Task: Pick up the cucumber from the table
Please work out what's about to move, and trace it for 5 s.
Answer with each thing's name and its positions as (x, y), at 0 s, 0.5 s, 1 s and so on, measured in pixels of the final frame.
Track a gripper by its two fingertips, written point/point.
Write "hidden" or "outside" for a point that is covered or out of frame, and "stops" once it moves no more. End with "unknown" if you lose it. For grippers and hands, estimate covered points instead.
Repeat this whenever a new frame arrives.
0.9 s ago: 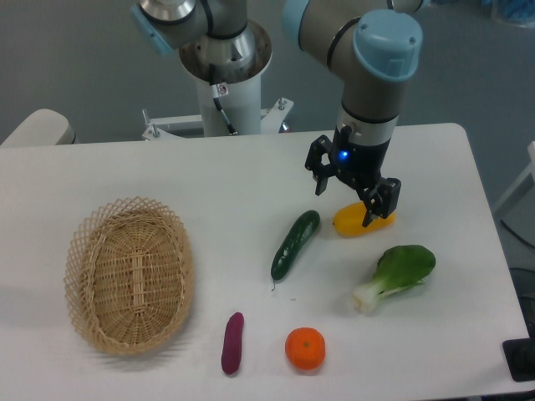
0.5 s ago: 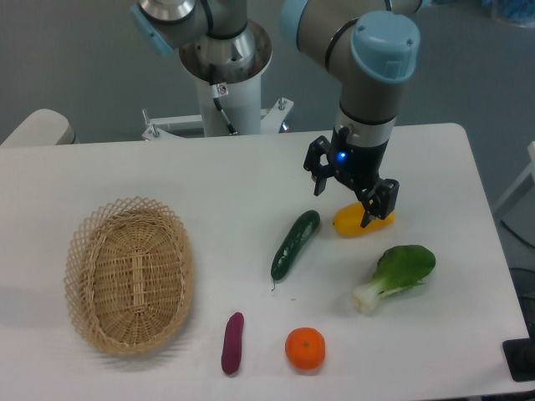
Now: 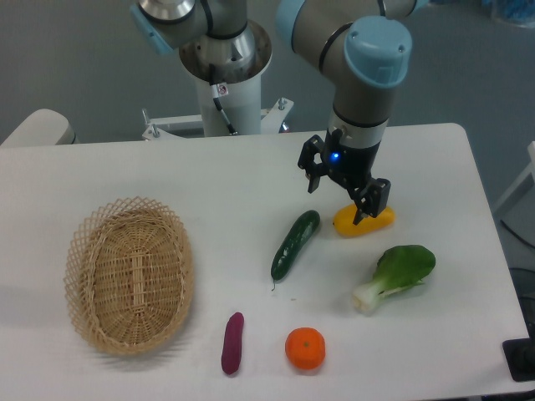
dark green cucumber: (295, 245) (295, 245) (295, 245) (295, 245) (295, 245) (295, 245) (295, 245) (301, 252) (298, 251) (292, 250) (285, 249)
gripper: (358, 221)/(316, 192) (322, 212)/(283, 185) (302, 235)/(263, 213) (308, 249)/(274, 223) (313, 253)/(278, 229) (315, 245)/(281, 221) (304, 239)/(289, 229) (307, 243)/(297, 237) (325, 249)/(313, 243) (301, 242)/(288, 235) (294, 244)/(281, 236)

